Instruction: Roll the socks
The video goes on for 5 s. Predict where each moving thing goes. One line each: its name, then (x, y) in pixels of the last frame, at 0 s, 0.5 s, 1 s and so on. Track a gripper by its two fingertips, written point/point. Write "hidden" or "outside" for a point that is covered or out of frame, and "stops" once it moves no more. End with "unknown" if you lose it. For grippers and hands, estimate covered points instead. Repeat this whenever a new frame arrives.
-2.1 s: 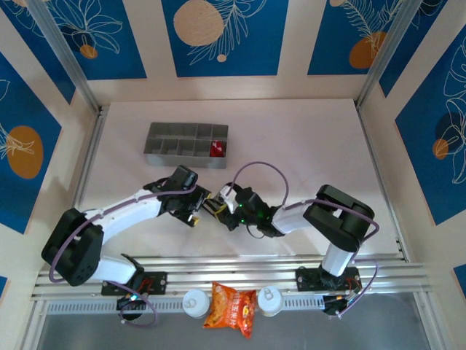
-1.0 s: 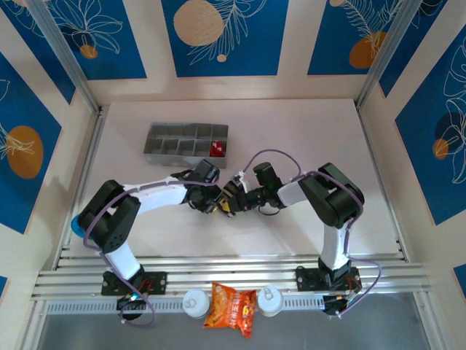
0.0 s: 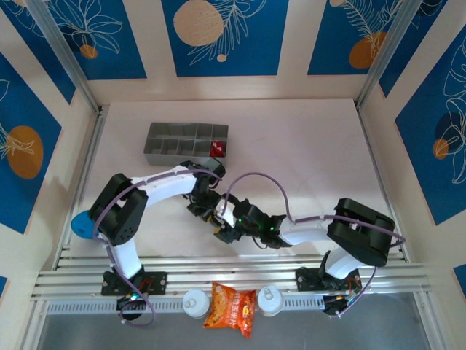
robot's left gripper: (210, 220)/(213, 216) (211, 220)/(214, 216) (203, 222)/(217, 208) (203, 210)/(216, 197) (209, 213)/(219, 203) (208, 213)/(213, 208) (200, 223)/(204, 218) (206, 224)/(210, 220) stops
robot's right gripper: (217, 228)/(227, 210) (216, 223)/(223, 213) (218, 217)/(220, 215) (221, 216)/(223, 215) (221, 215)/(223, 214) (216, 213)/(217, 212) (212, 229)/(217, 213) (214, 229)/(221, 210) (215, 228)/(220, 218) (214, 224)/(224, 209) (216, 222)/(217, 219)

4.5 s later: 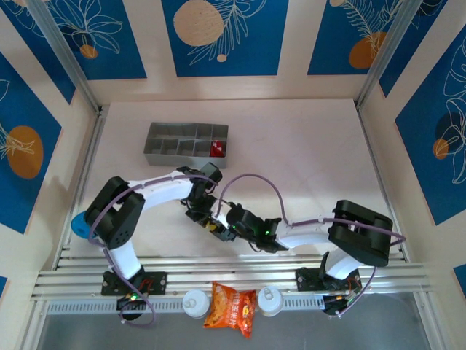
robot's left gripper: (208, 226)/(213, 221) (208, 226)/(213, 221) (200, 228)/(212, 213) (198, 220)/(210, 207) (206, 218)/(216, 208) (214, 214)/(217, 211) (211, 214)/(214, 211) (208, 216)/(211, 213) (205, 216)/(209, 212) (190, 221)/(203, 202) (199, 219)/(209, 204)
robot's right gripper: (214, 224)/(224, 209) (216, 221)/(217, 220) (218, 221)/(219, 220) (222, 219)/(223, 218) (222, 215)/(223, 215) (222, 216)/(227, 213) (228, 230)/(235, 214) (216, 228)/(222, 211) (216, 219)/(217, 216) (214, 216)/(216, 213) (220, 212)/(221, 211)

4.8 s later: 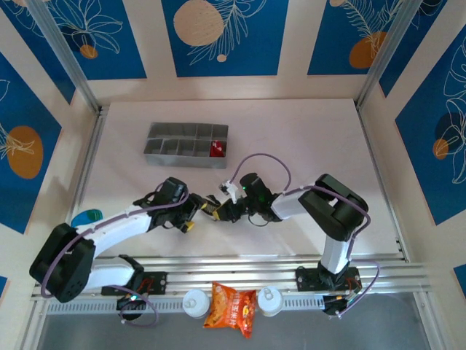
dark striped socks: (211, 208) (215, 207) (218, 207) (221, 206) (217, 209) (213, 211) (210, 211) (206, 210) (206, 200) (207, 163) (202, 147)
robot's left gripper: (194, 222)/(204, 206) (204, 215)/(215, 201) (211, 212)/(220, 198) (217, 206)/(220, 202) (210, 212)/(212, 208) (208, 213)/(211, 210) (208, 213)/(211, 210) (207, 212)/(210, 208) (184, 204)/(199, 185) (160, 201)/(175, 181) (143, 219)/(158, 200)
robot's right gripper: (217, 213)/(218, 212) (222, 210)/(223, 210) (222, 210)/(223, 210) (222, 207)/(224, 208) (221, 232)/(229, 219) (217, 223)/(226, 204) (212, 219)/(219, 202) (214, 210)/(215, 209) (215, 207)/(217, 204) (214, 155)/(218, 153) (207, 146)/(210, 144)

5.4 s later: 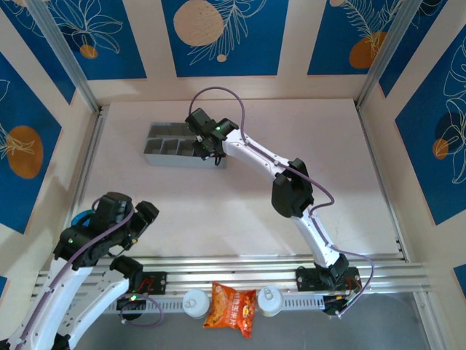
robot's left gripper: (138, 231)/(154, 212) (137, 233)/(153, 214) (134, 212)/(150, 195) (134, 207)/(150, 190) (131, 209)/(147, 192) (127, 211)/(145, 192) (120, 196)/(147, 179) (126, 189)/(153, 187) (131, 171)/(157, 169) (130, 171)/(156, 170) (132, 167)/(158, 166)
robot's right gripper: (206, 150)/(209, 148) (203, 152)/(206, 150) (197, 148)/(209, 141) (203, 148)/(208, 146) (201, 151)/(205, 150) (198, 149)/(209, 144) (274, 133)/(303, 131) (302, 190)/(327, 190) (298, 173)/(323, 173) (293, 167)/(316, 165) (293, 164)/(316, 163)

